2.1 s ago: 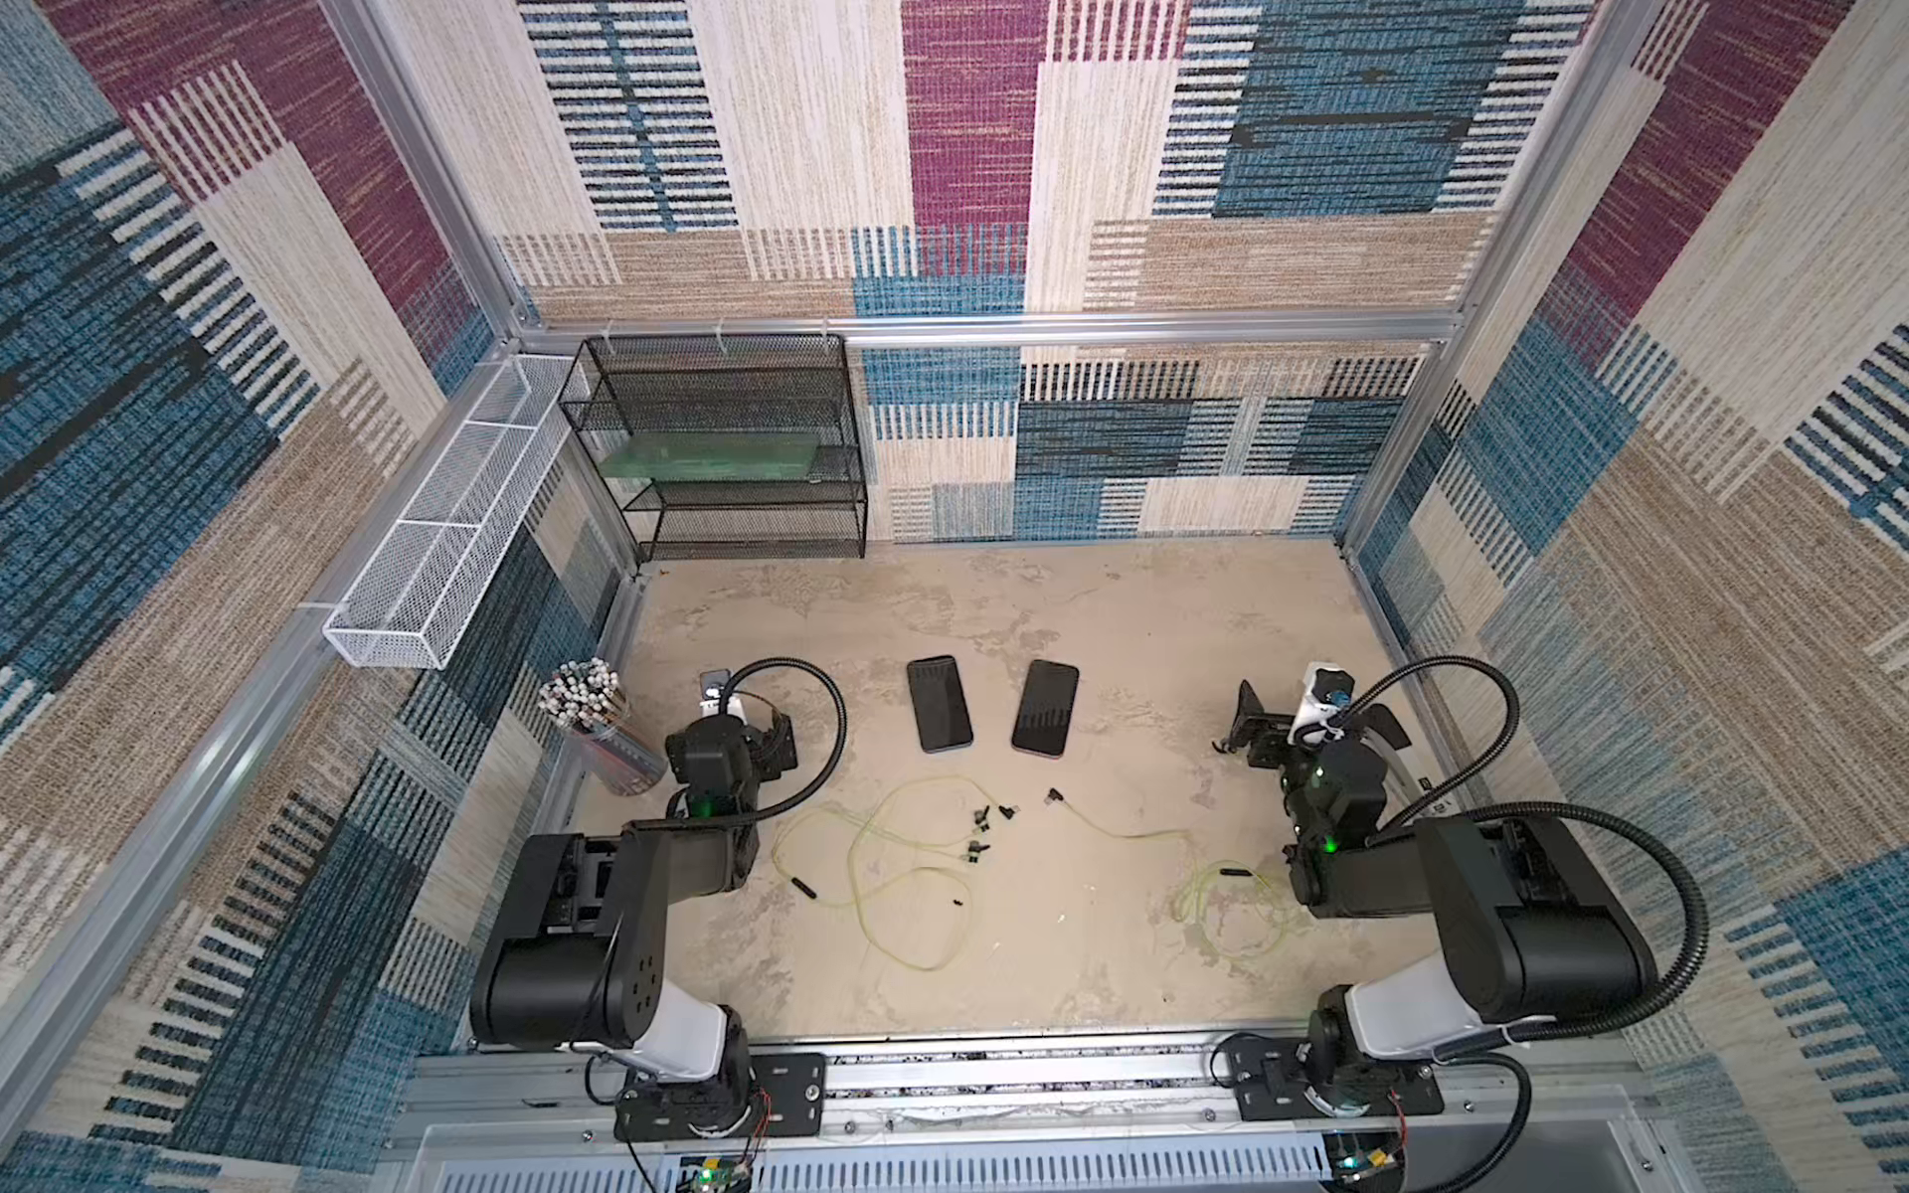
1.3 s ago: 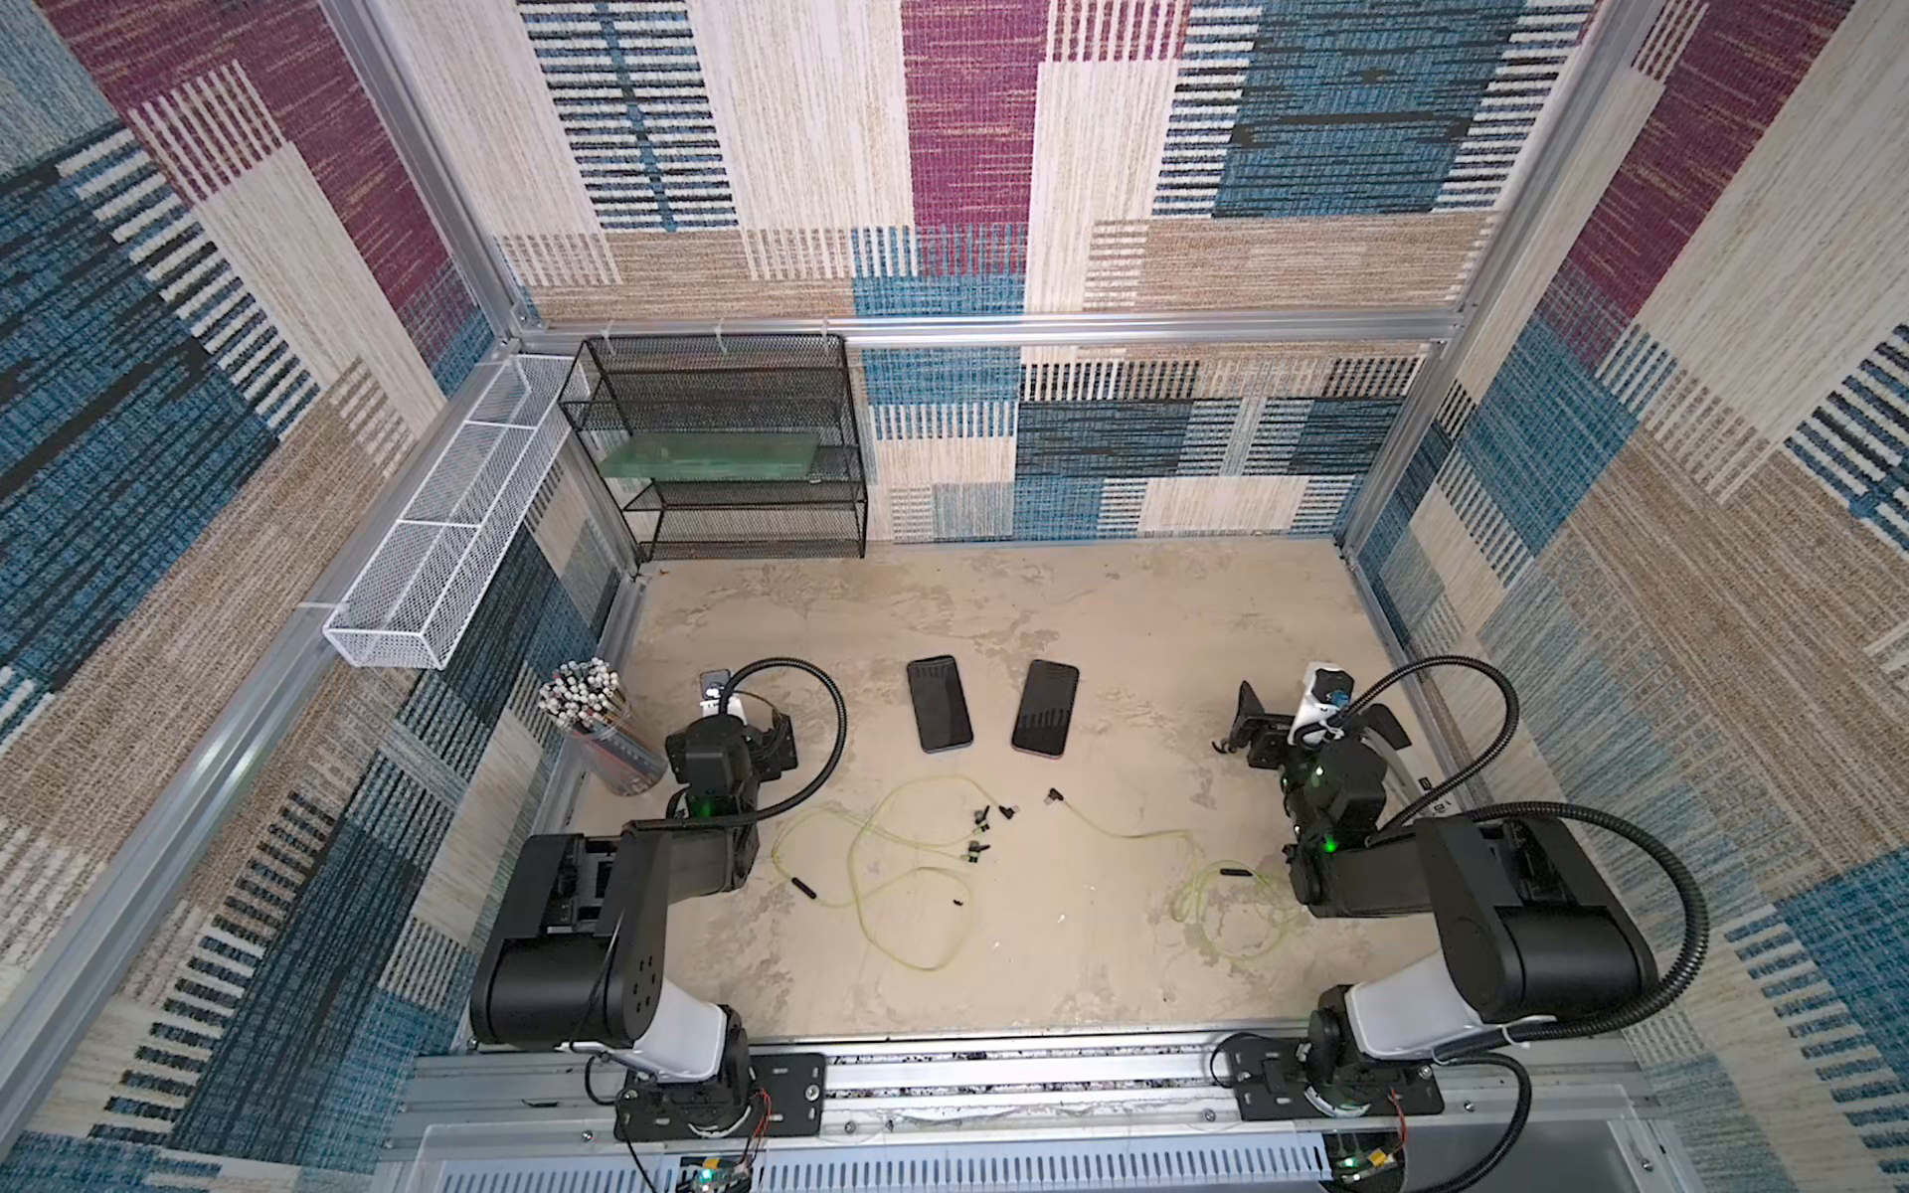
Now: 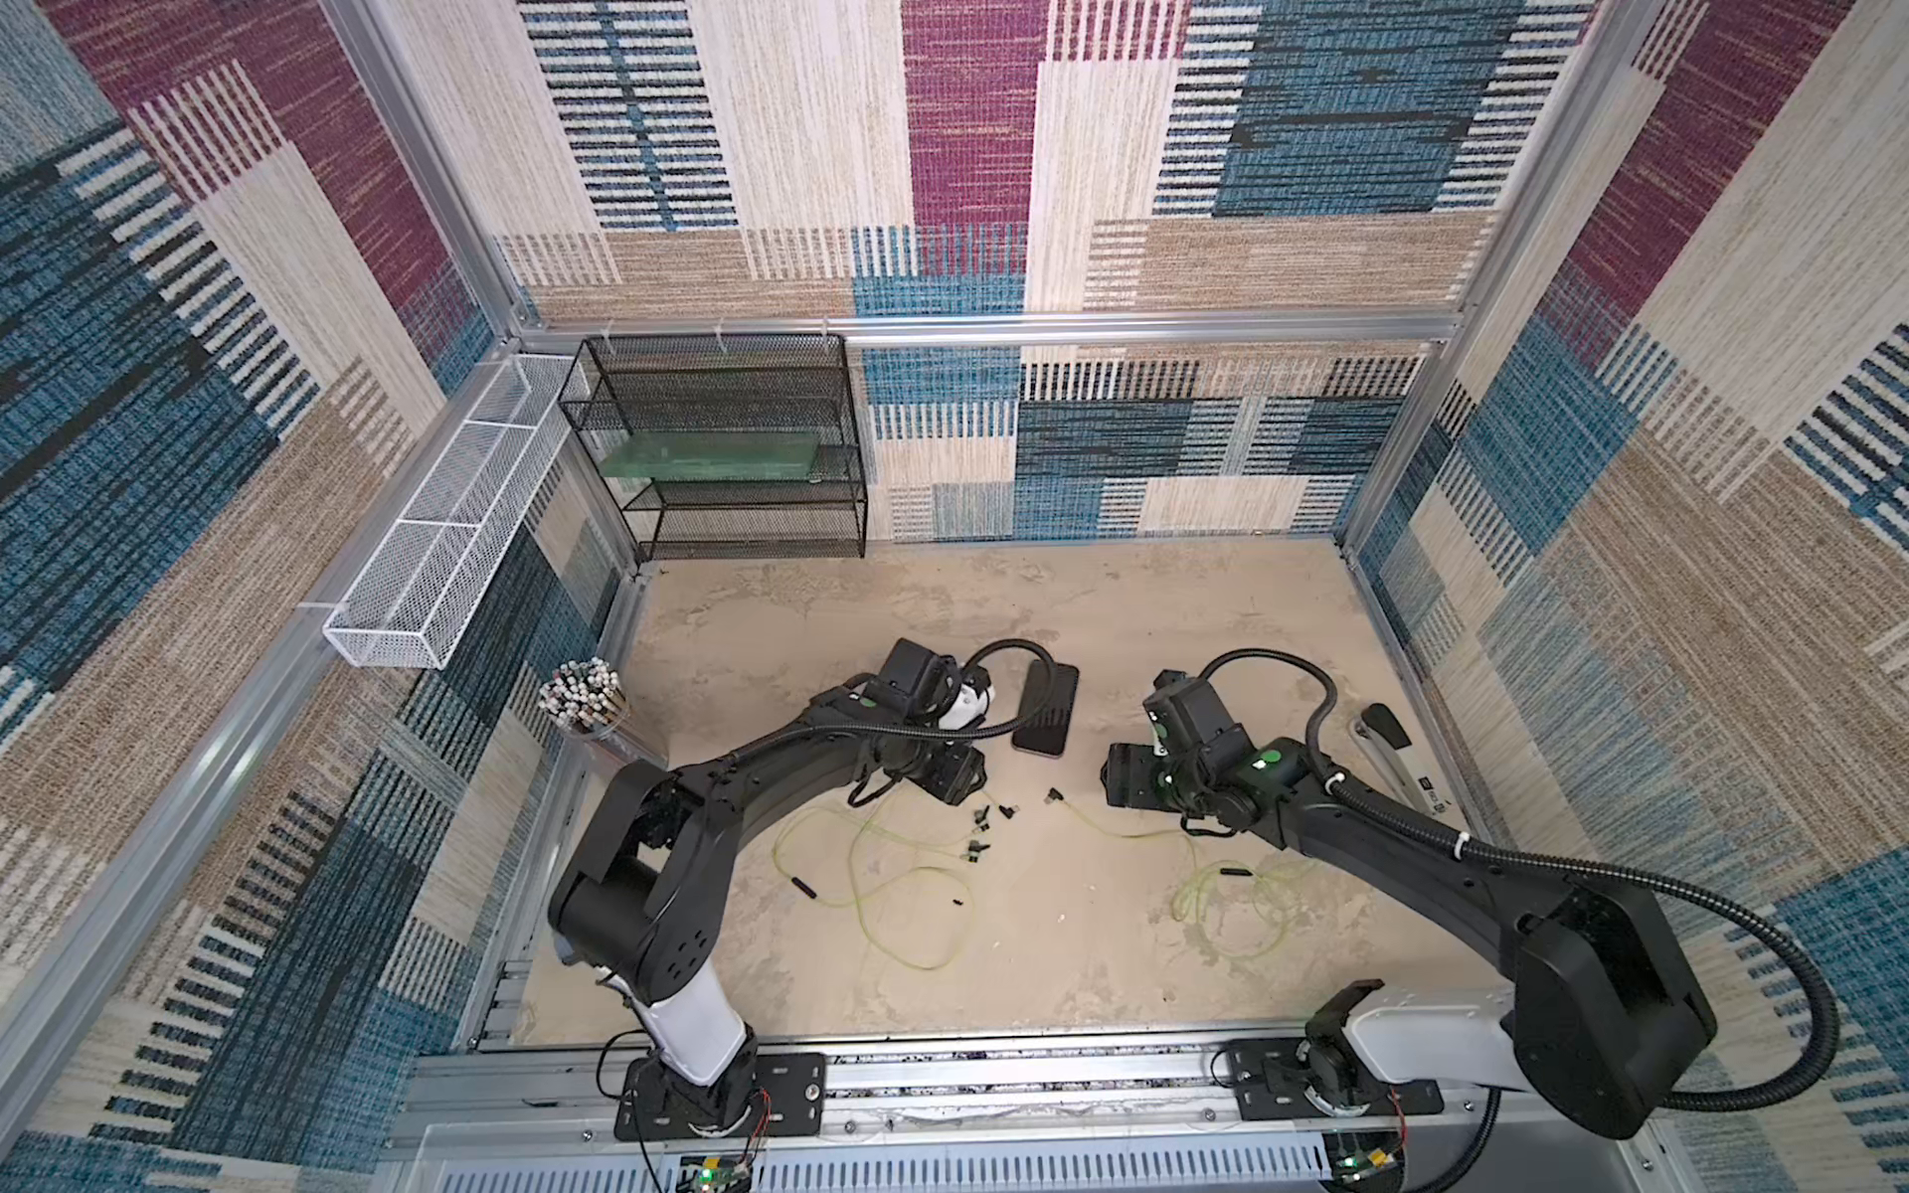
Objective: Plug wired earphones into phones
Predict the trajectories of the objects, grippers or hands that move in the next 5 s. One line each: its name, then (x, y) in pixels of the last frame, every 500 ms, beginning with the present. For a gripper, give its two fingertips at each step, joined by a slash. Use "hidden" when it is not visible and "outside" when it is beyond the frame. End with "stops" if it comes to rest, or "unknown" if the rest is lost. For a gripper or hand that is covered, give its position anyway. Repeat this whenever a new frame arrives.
green wired earphones: (901, 865) (901, 865) (898, 865) (898, 865) (898, 865) (910, 874) (921, 885) (931, 895) stops
robot's left gripper: (947, 761)/(981, 781) (977, 769)/(997, 791) (976, 787)/(996, 798) (935, 758)/(966, 775) (862, 793)/(883, 793) (881, 823)/(884, 823) (931, 891)/(933, 891) (932, 889)/(934, 888) (937, 879)/(938, 878) (938, 853)/(940, 853) (936, 840)/(937, 840)
robot's right gripper: (1105, 774)/(1163, 779) (1140, 783)/(1187, 791) (1163, 787)/(1205, 796) (1150, 795)/(1191, 803) (991, 862)/(1004, 857) (1005, 811)/(1010, 809) (1028, 762)/(1061, 760) (1061, 774)/(1077, 779) (1059, 787)/(1077, 794) (1047, 771)/(1065, 776) (1034, 758)/(1060, 764)

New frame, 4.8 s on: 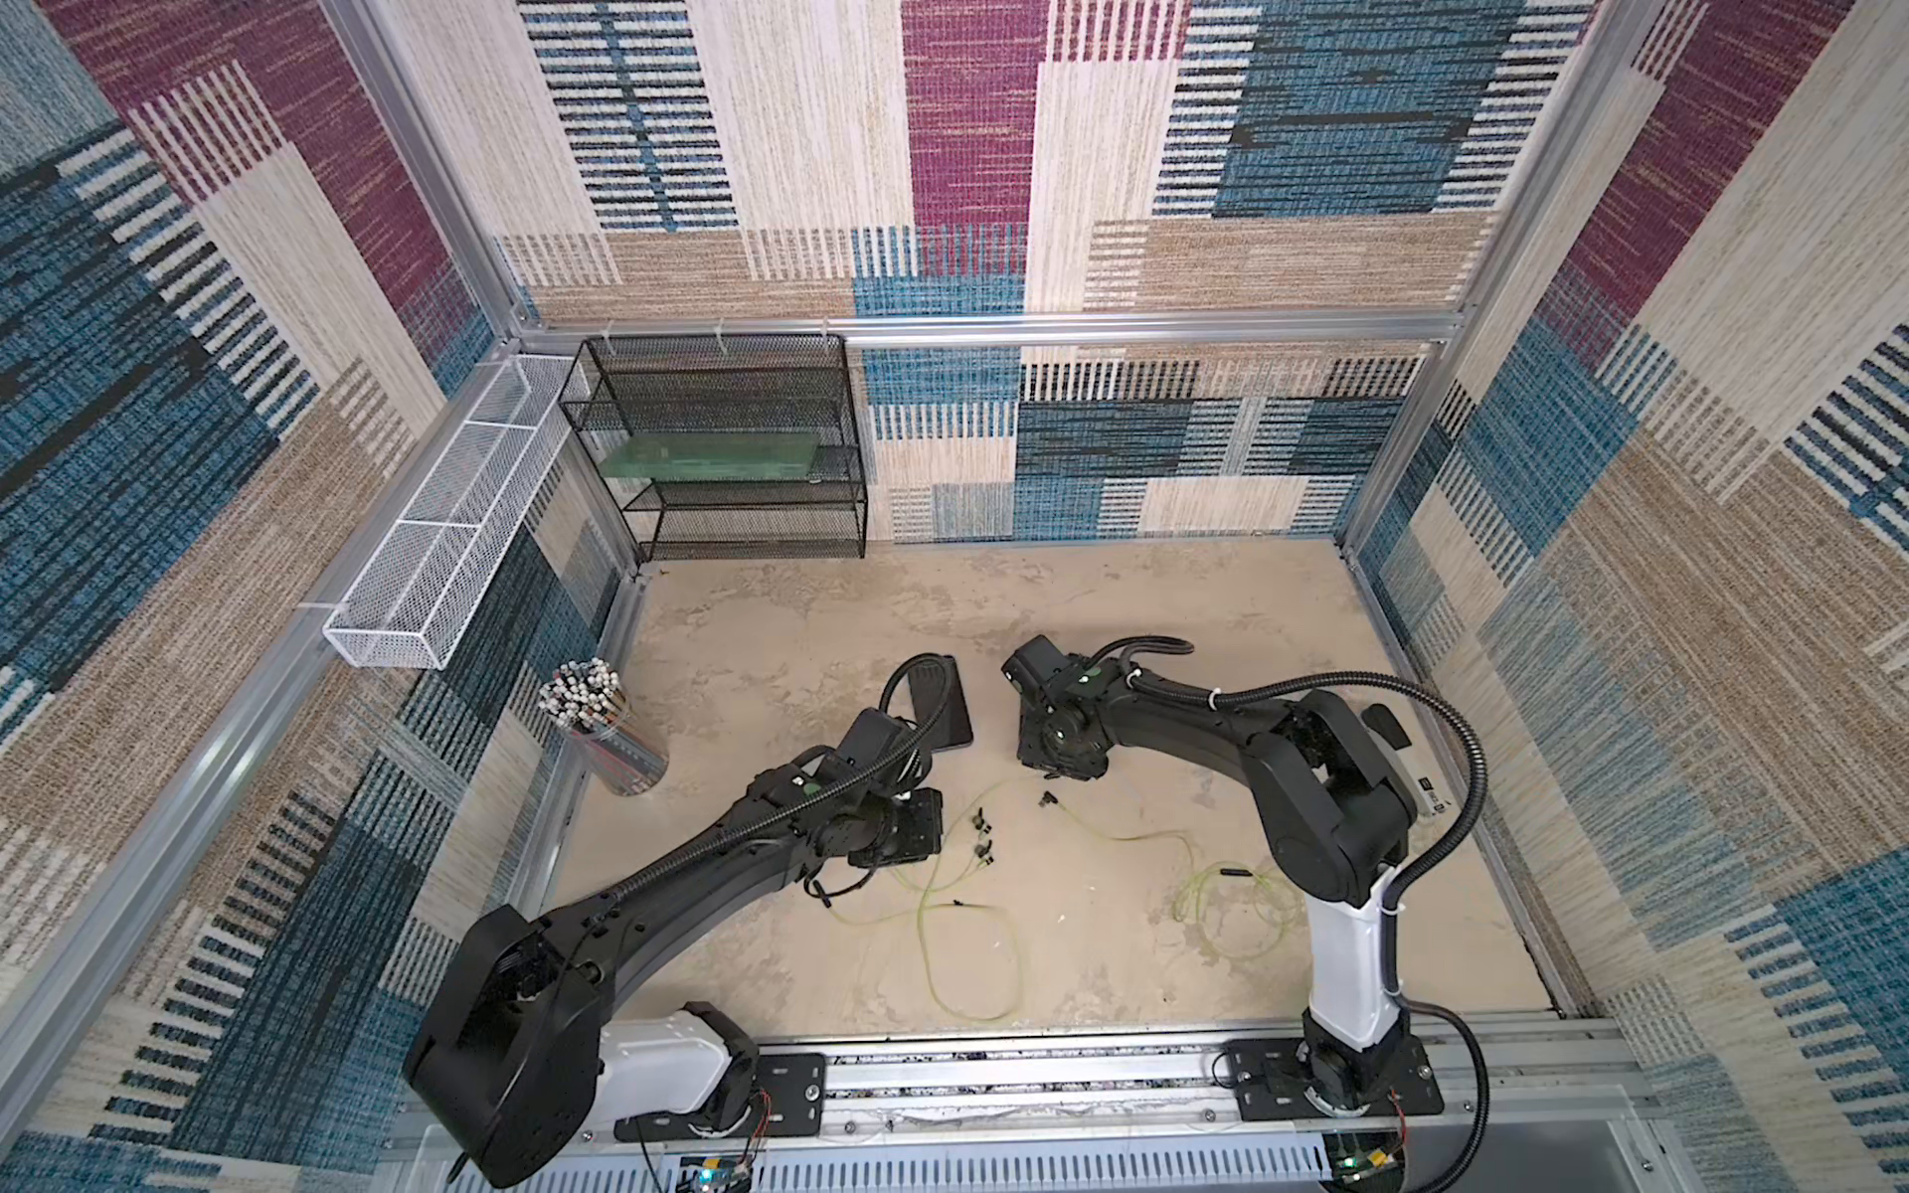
robot's left gripper: (937, 838)/(938, 838) (939, 828)/(940, 828) (939, 827)/(940, 826) (936, 824)/(938, 824) (944, 789)/(948, 789) (949, 741)/(958, 738) (928, 795)/(935, 793) (945, 832)/(949, 831) (985, 871)/(986, 871) (987, 865)/(989, 864) (981, 827)/(982, 826)
robot's right gripper: (1038, 757)/(1065, 764) (1039, 771)/(1079, 779) (1019, 766)/(1060, 773) (1026, 764)/(1041, 766) (1029, 756)/(1036, 756) (1017, 749)/(1042, 747) (1009, 781)/(1040, 786) (1020, 769)/(1055, 776) (1018, 768)/(1049, 773) (1020, 771)/(1038, 773) (1008, 765)/(1027, 767)

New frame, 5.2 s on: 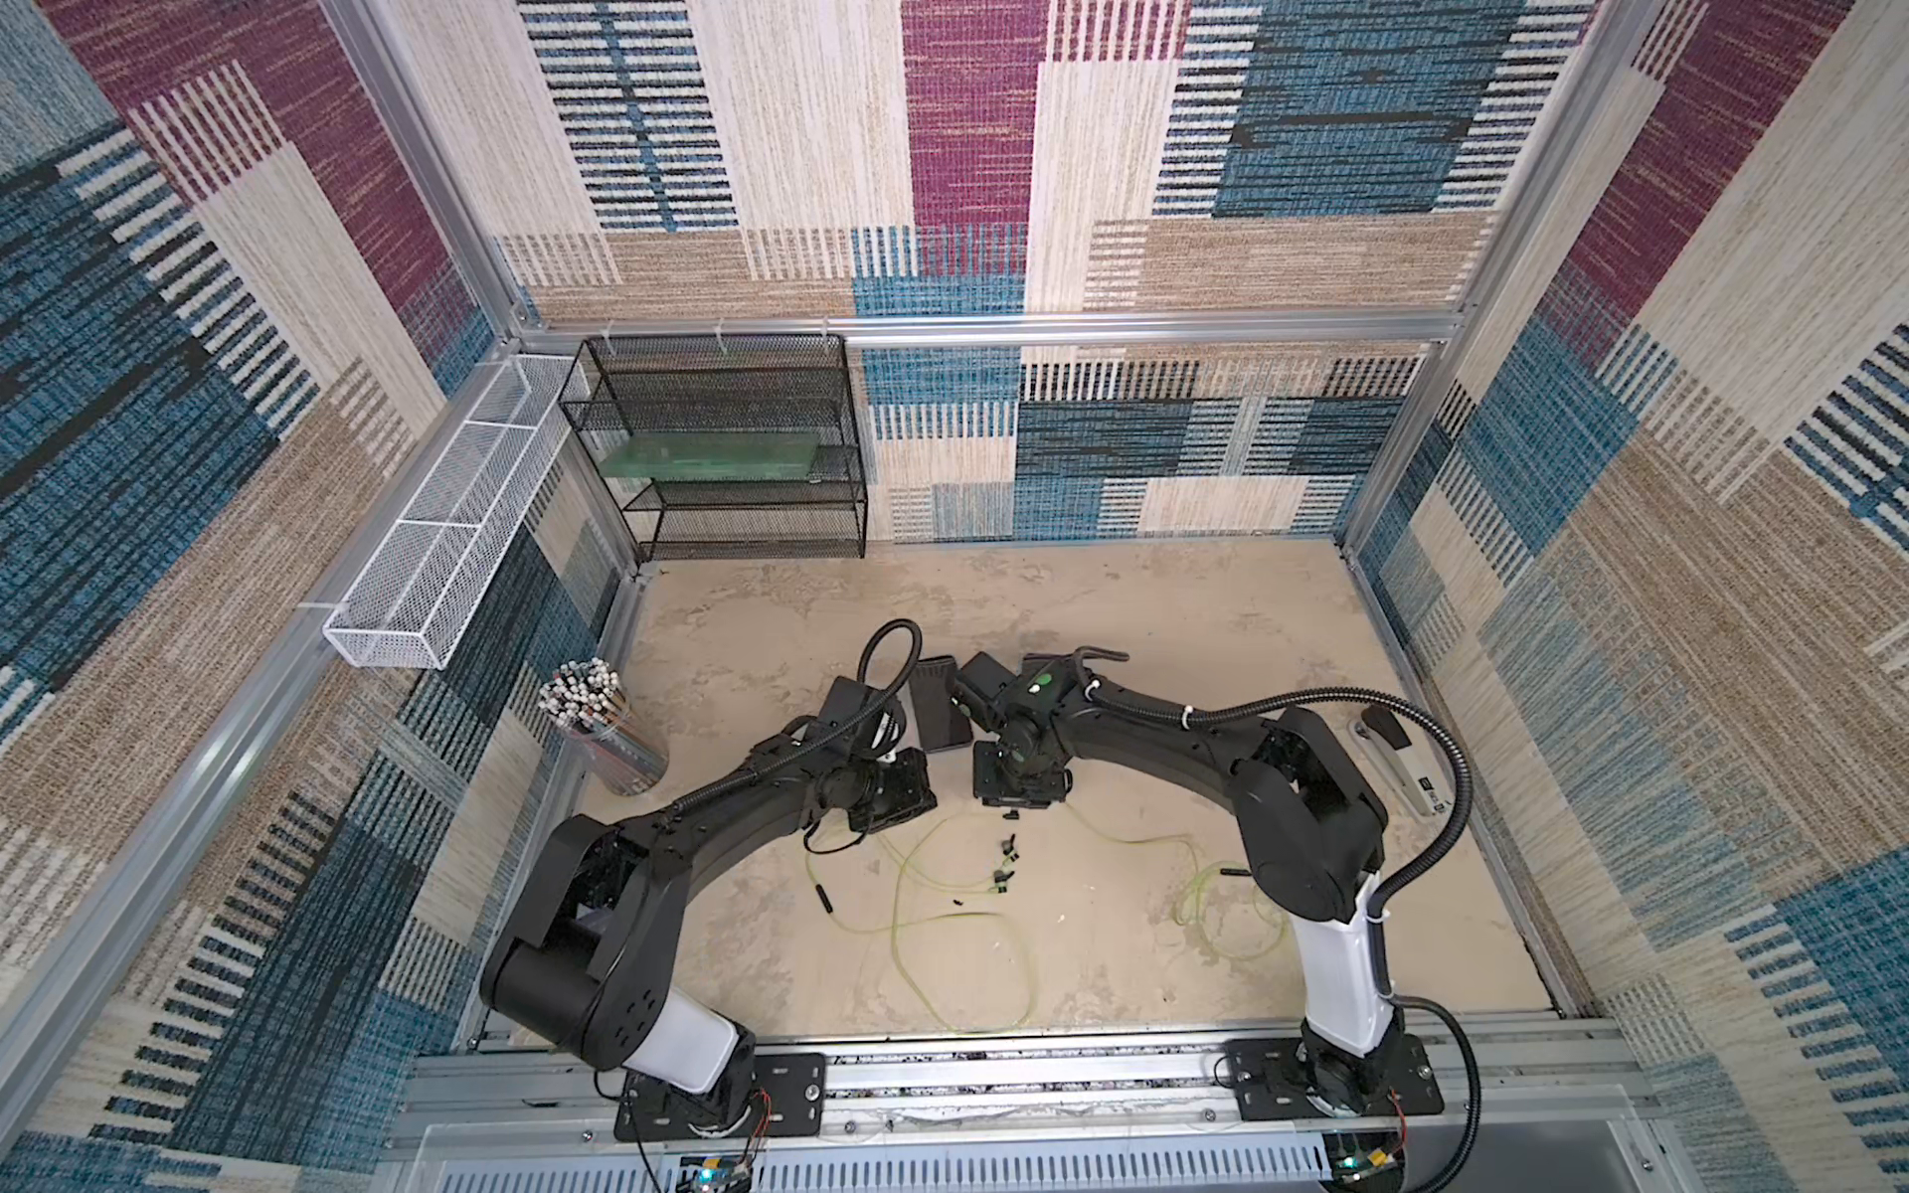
robot's left gripper: (936, 804)/(938, 804) (910, 808)/(914, 806) (908, 819)/(933, 817) (927, 817)/(958, 829) (959, 834)/(960, 835) (963, 810)/(964, 810) (976, 790)/(978, 791) (979, 790)/(980, 790) (981, 787)/(982, 787) (984, 785)/(985, 785) (957, 745)/(986, 730)
robot's right gripper: (993, 799)/(1017, 800) (981, 831)/(1007, 831) (1014, 803)/(1035, 812) (1089, 770)/(1113, 786) (1109, 763)/(1132, 779) (1069, 790)/(1091, 803) (1039, 773)/(1056, 791) (1017, 756)/(1030, 780) (1007, 750)/(1016, 768) (1015, 746)/(1017, 749) (1010, 721)/(1013, 723)

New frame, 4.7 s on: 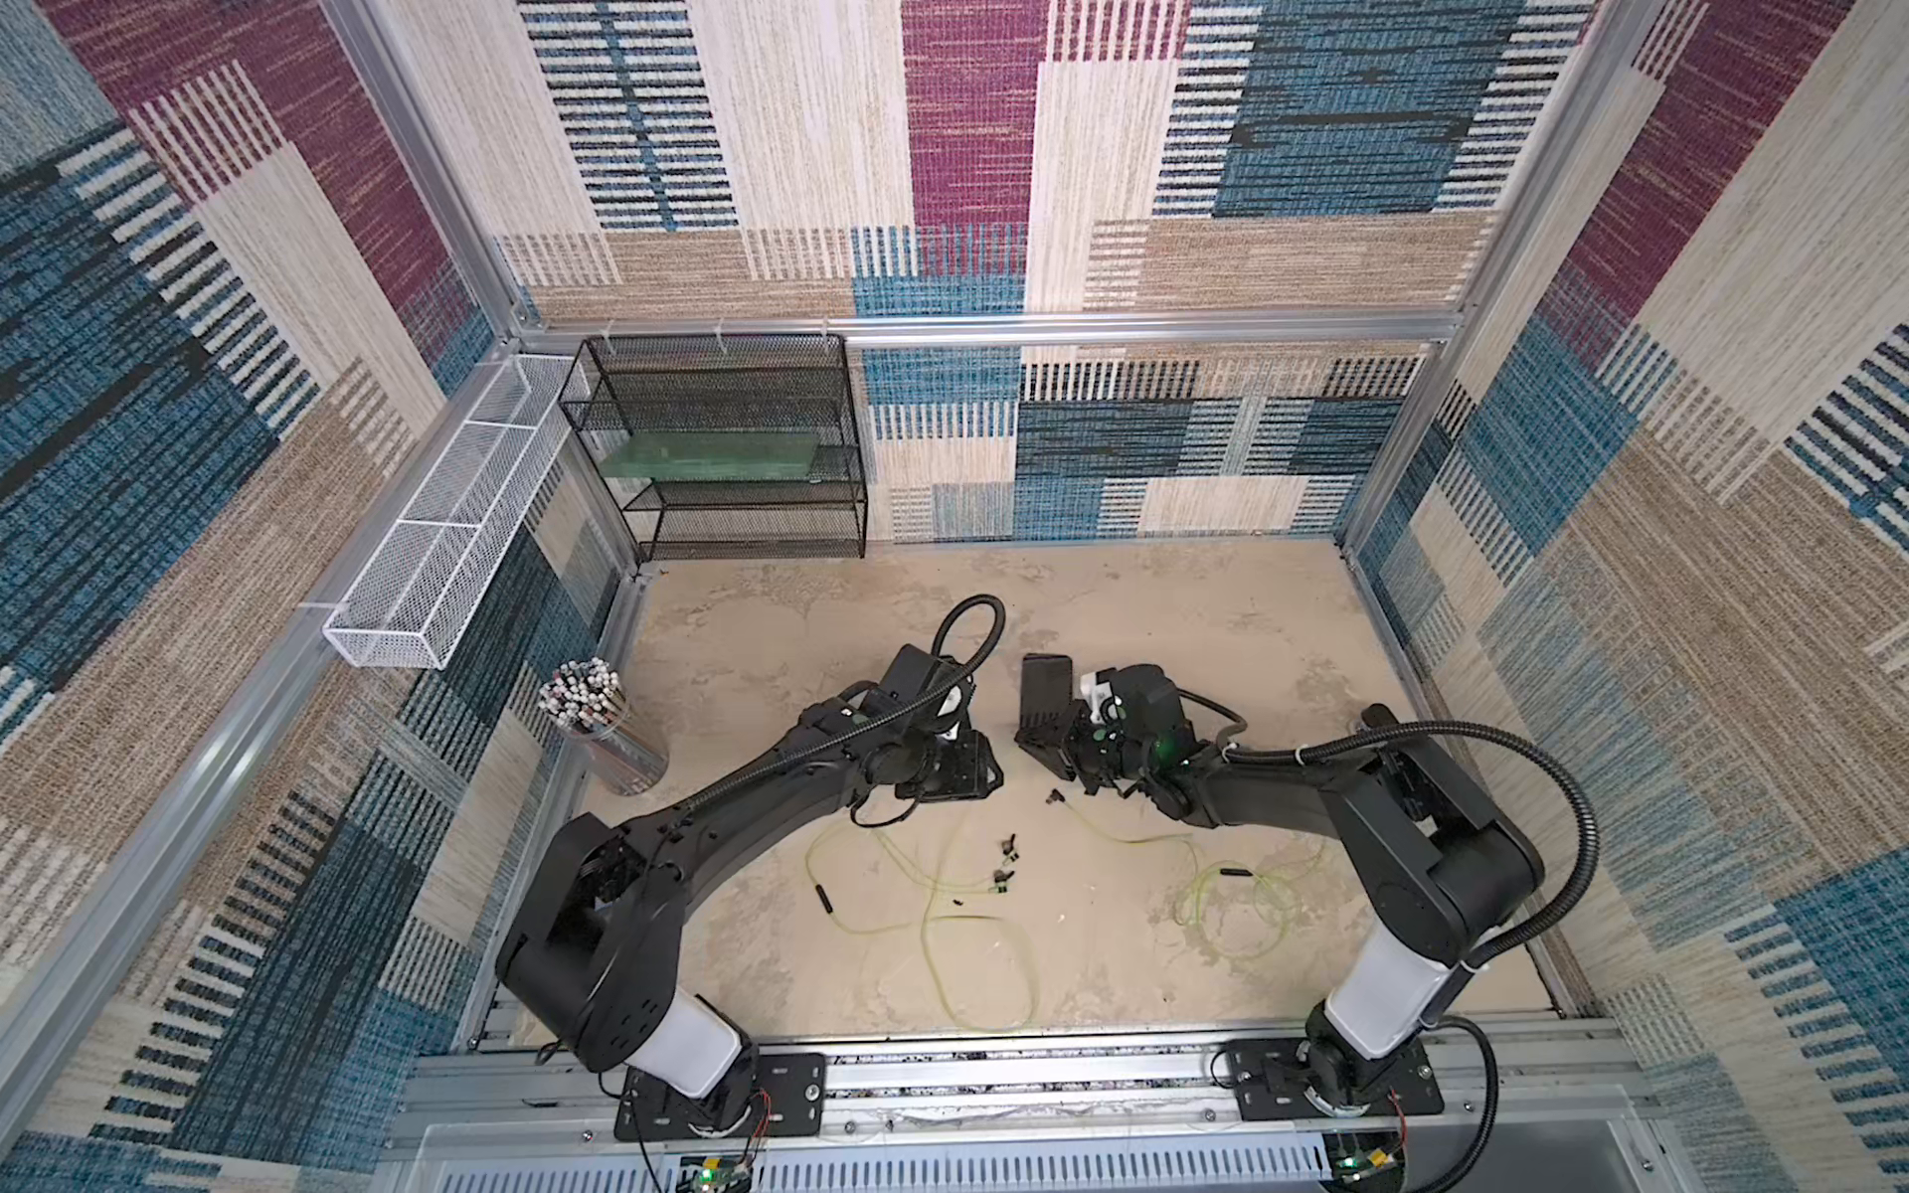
robot's left gripper: (968, 781)/(999, 778) (972, 731)/(985, 719) (986, 728)/(994, 719) (992, 726)/(994, 725) (993, 725)/(994, 724) (1000, 721)/(1000, 720) (1005, 720)/(1005, 720) (987, 720)/(1009, 695) (904, 685)/(964, 673) (907, 709)/(974, 705) (914, 717)/(971, 704)
robot's right gripper: (1017, 738)/(1019, 741) (1007, 732)/(1010, 734) (1003, 728)/(1005, 729) (998, 730)/(1000, 732) (1013, 718)/(1020, 726) (1010, 715)/(1015, 724) (1011, 720)/(1012, 721) (1016, 717)/(1016, 718) (1046, 732)/(1048, 733) (1070, 742)/(1073, 743) (1074, 747)/(1076, 748)

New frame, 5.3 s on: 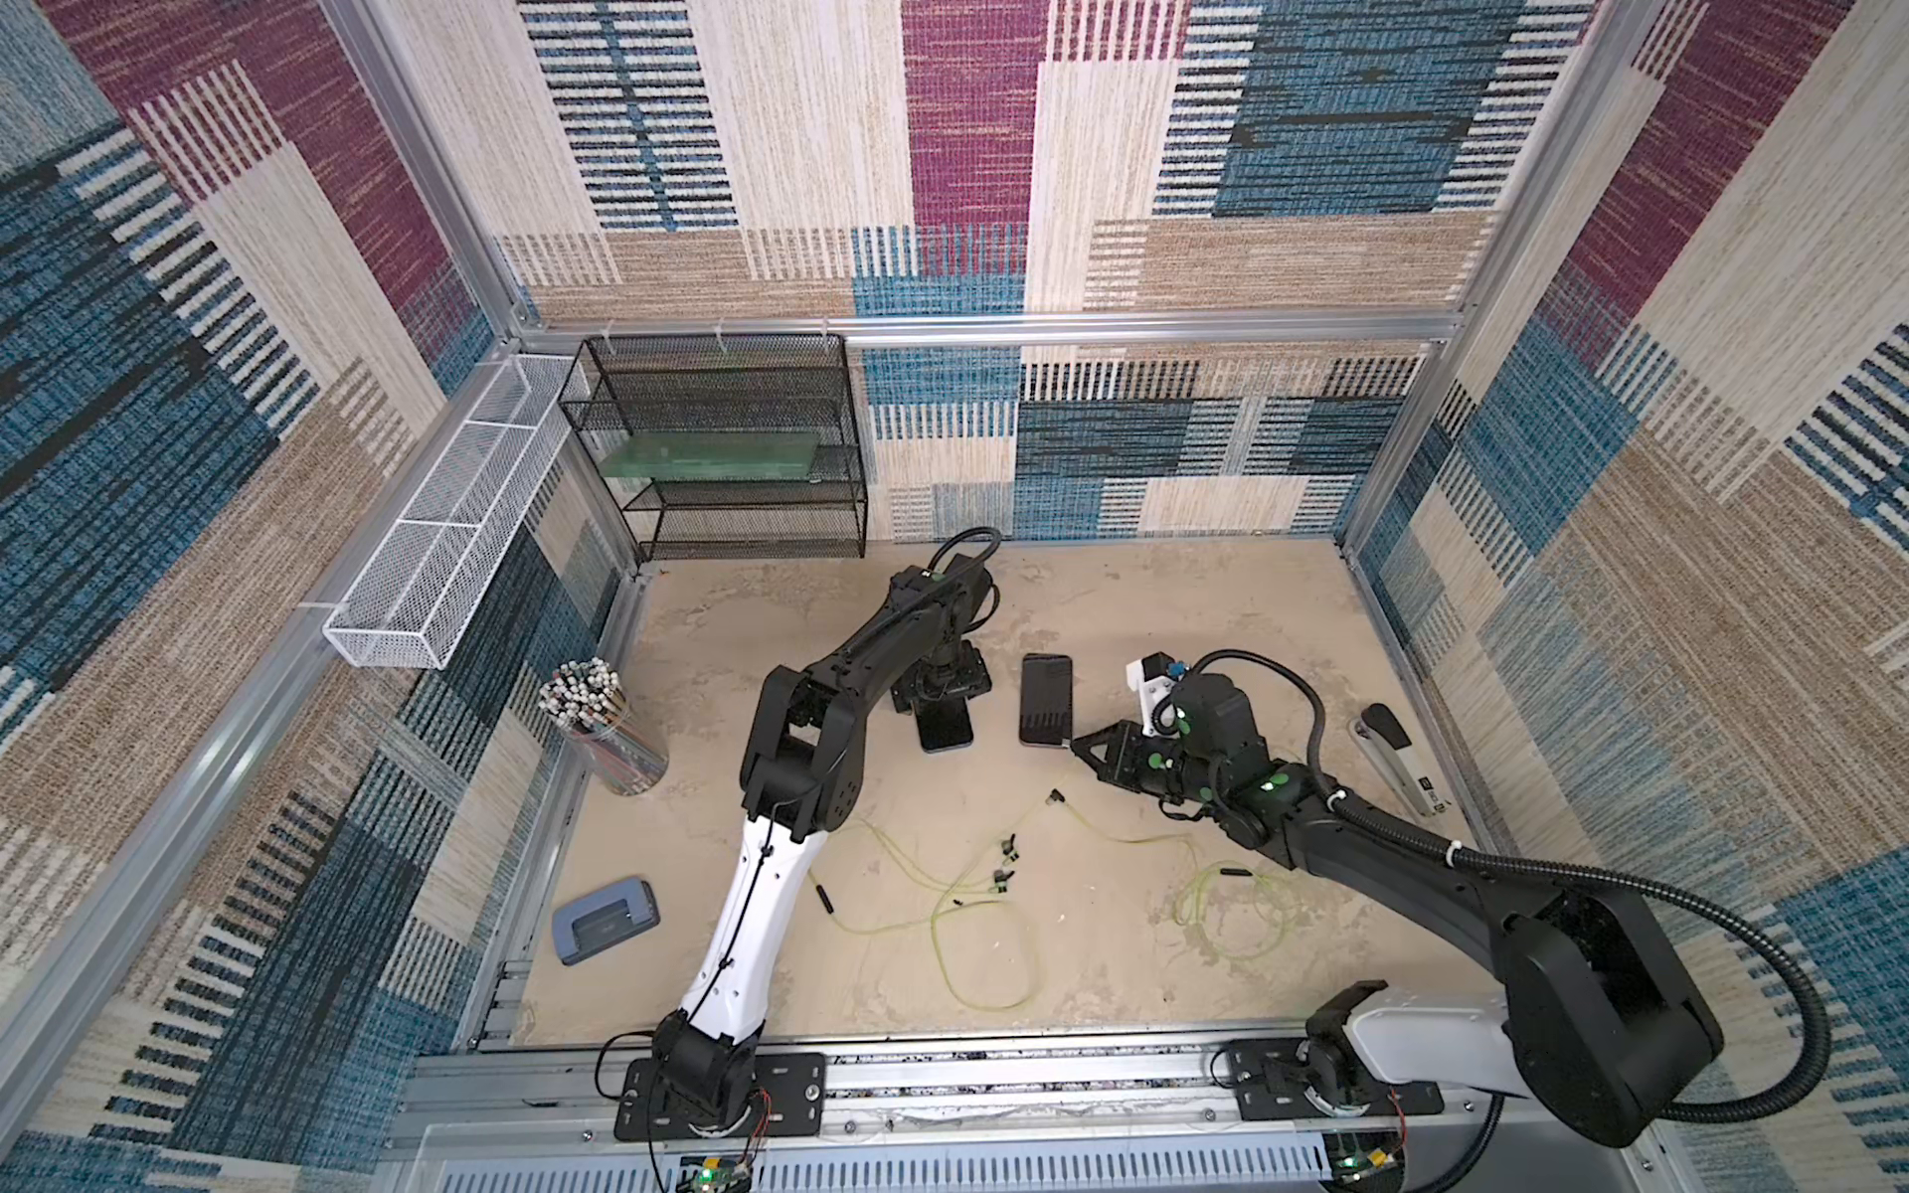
black smartphone: (940, 701) (940, 701) (937, 725) (931, 731) (1053, 701) stops
black smartphone: (1047, 698) (1047, 698) (1047, 698) (1047, 698) (1065, 680) (1172, 659) (1175, 659) (1175, 659) (1146, 670) (1134, 683) (1134, 683)
green wired earphones: (928, 895) (928, 895) (928, 895) (928, 895) (934, 895) (949, 874) (1003, 838) (1008, 835) (1009, 836) (1015, 842) (1020, 847)
robot's left gripper: (913, 722)/(968, 708) (925, 720)/(961, 713) (911, 735)/(963, 723) (911, 740)/(954, 731) (922, 703)/(946, 688) (911, 693)/(966, 666) (962, 687)/(1021, 672) (967, 676)/(1025, 666) (981, 670)/(1046, 663) (1013, 685)/(1081, 692) (1018, 672)/(1083, 677)
robot's right gripper: (1075, 746)/(1077, 747) (1072, 751)/(1075, 752) (1056, 737)/(1058, 737) (1055, 738)/(1058, 739) (1038, 743)/(1040, 743) (1160, 692)/(1163, 694) (1260, 643)/(1262, 645) (1232, 635)/(1234, 637) (1181, 642)/(1183, 643) (1230, 640)/(1232, 642) (1208, 692)/(1210, 694)

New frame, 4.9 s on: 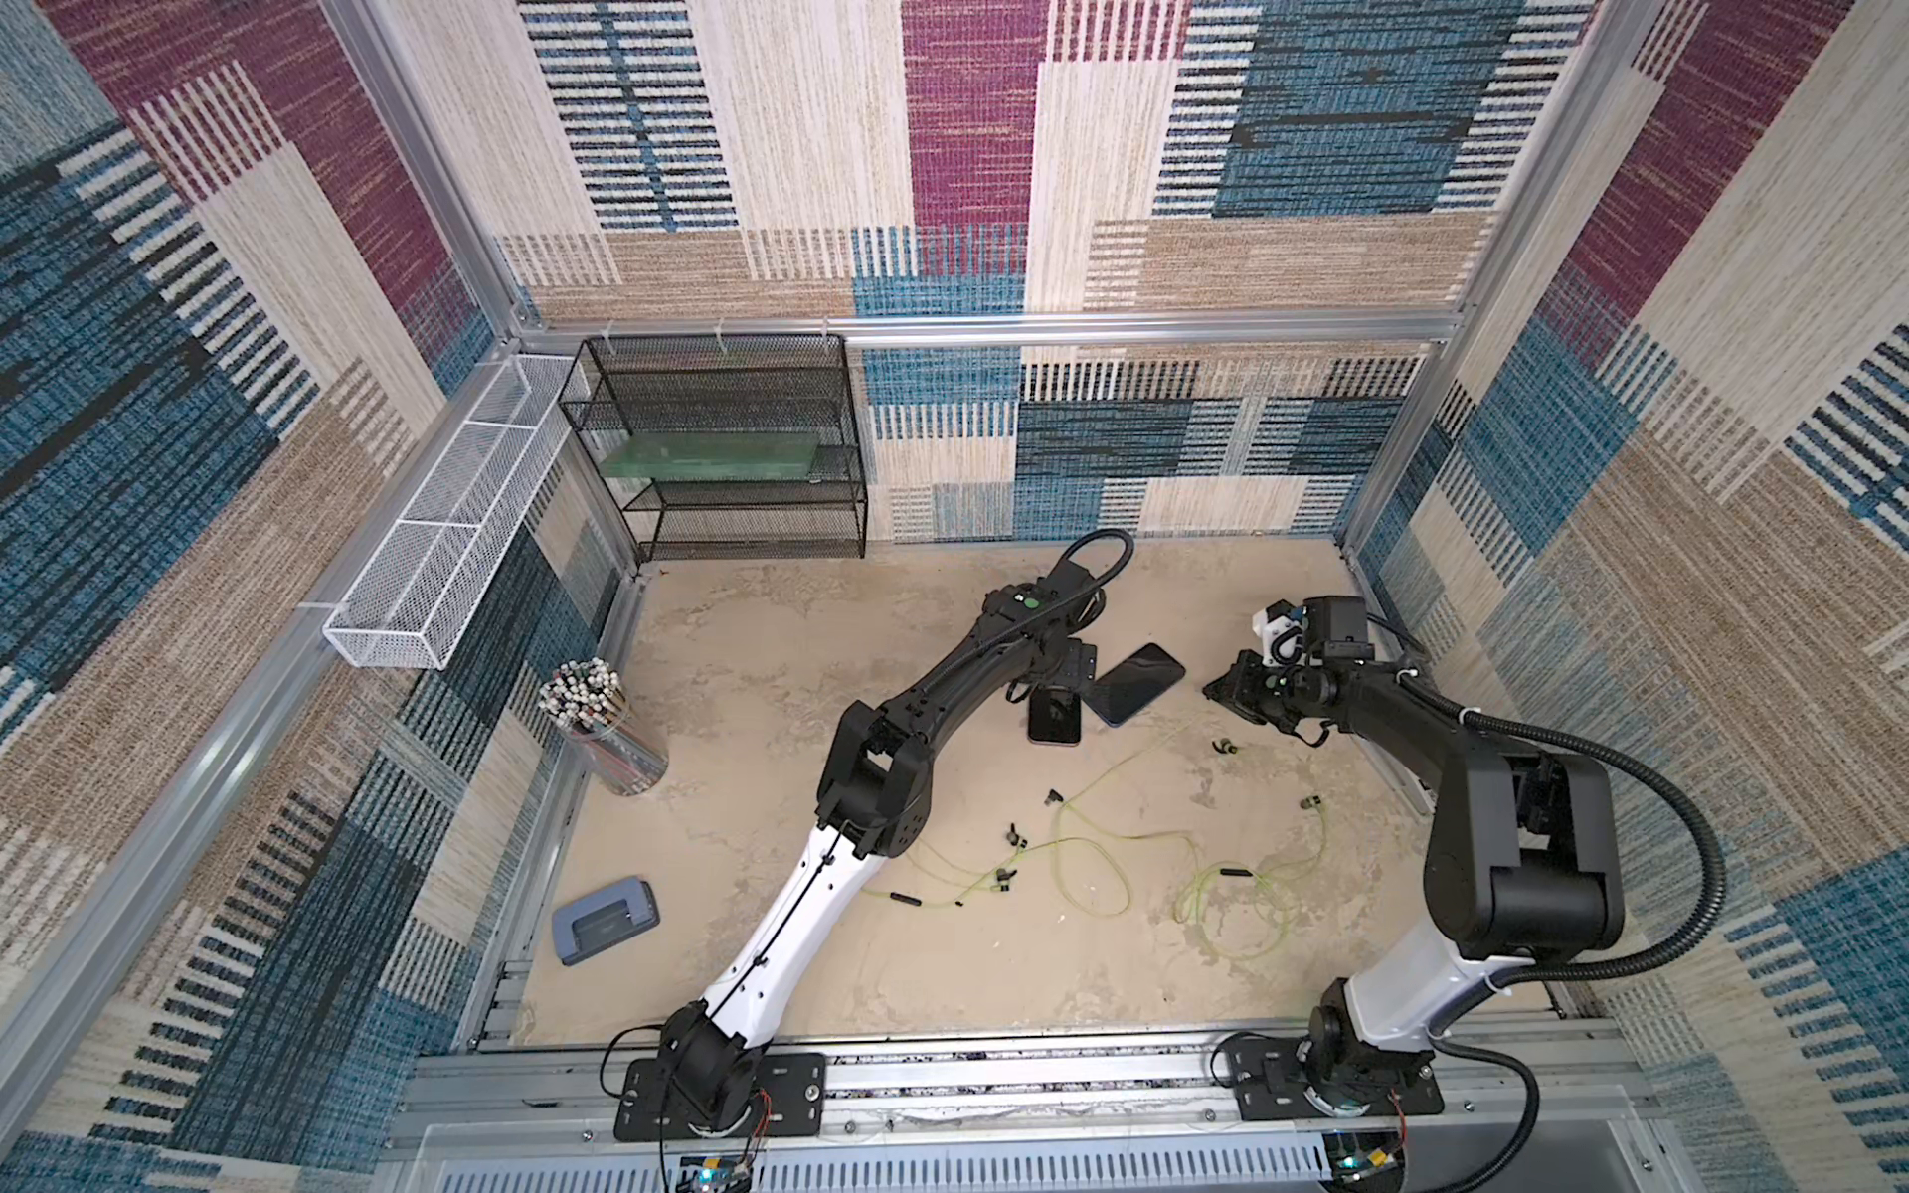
black smartphone: (1056, 695) (1056, 695) (1019, 718) (964, 755) (932, 773) (938, 775) (927, 765) (883, 769) stops
green wired earphones: (1020, 847) (1020, 847) (1019, 848) (1015, 849) (1007, 854) (1003, 860) (1000, 864) (989, 870) stops
robot's left gripper: (1015, 674)/(1080, 679) (1021, 663)/(1085, 666) (999, 687)/(1058, 695) (936, 744)/(995, 757) (907, 782)/(974, 790) (907, 777)/(969, 779) (917, 767)/(950, 766) (925, 731)/(933, 729) (862, 741)/(933, 734) (848, 768)/(917, 781) (852, 774)/(915, 780)
robot's right gripper: (1208, 690)/(1210, 691) (1210, 701)/(1212, 702) (1215, 698)/(1217, 700) (1210, 694)/(1213, 696) (1186, 701)/(1188, 702) (1154, 715)/(1157, 716) (1126, 724)/(1129, 725) (1072, 746)/(1075, 746) stops

